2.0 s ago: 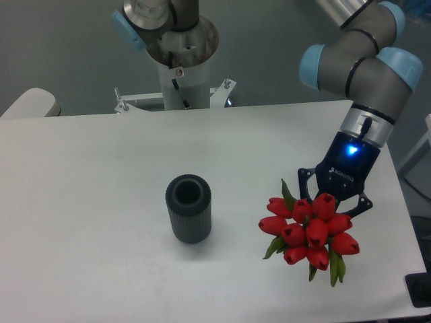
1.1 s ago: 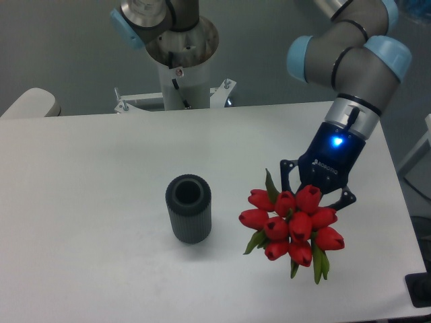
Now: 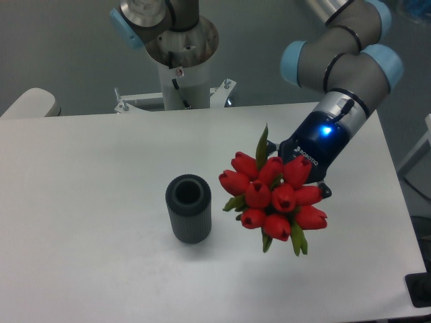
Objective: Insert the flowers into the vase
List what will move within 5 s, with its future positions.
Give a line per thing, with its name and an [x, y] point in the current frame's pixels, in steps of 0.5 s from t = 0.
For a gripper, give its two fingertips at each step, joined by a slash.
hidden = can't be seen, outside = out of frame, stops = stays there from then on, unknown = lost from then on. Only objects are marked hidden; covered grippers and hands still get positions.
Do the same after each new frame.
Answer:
red tulip bouquet: [273, 194] [238, 178] [230, 154] [216, 146] [203, 138] [199, 137] [189, 141] [189, 143] [184, 148] [184, 156] [185, 166]
gripper: [264, 214]/[259, 210] [229, 202]/[225, 198] [218, 186]/[214, 181] [201, 171]/[197, 167] [193, 169]/[189, 165] [190, 168]/[187, 164] [183, 171]/[179, 167] [186, 173]/[182, 169] [181, 176]/[178, 173] [184, 182]/[180, 178] [186, 188]/[182, 184]

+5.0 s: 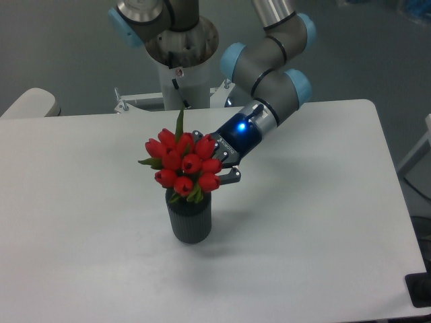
red tulip bouquet: [185, 166] [185, 172] [187, 177] [189, 181] [190, 184] stops
gripper: [186, 188]/[182, 184] [194, 196]/[178, 179] [207, 201]/[177, 170] [211, 204]/[181, 174] [229, 198]/[197, 171] [278, 181]/[240, 161] [347, 180]/[304, 166] [389, 204]/[343, 188] [393, 224]/[353, 201] [378, 221]/[341, 197] [373, 222]/[337, 197]

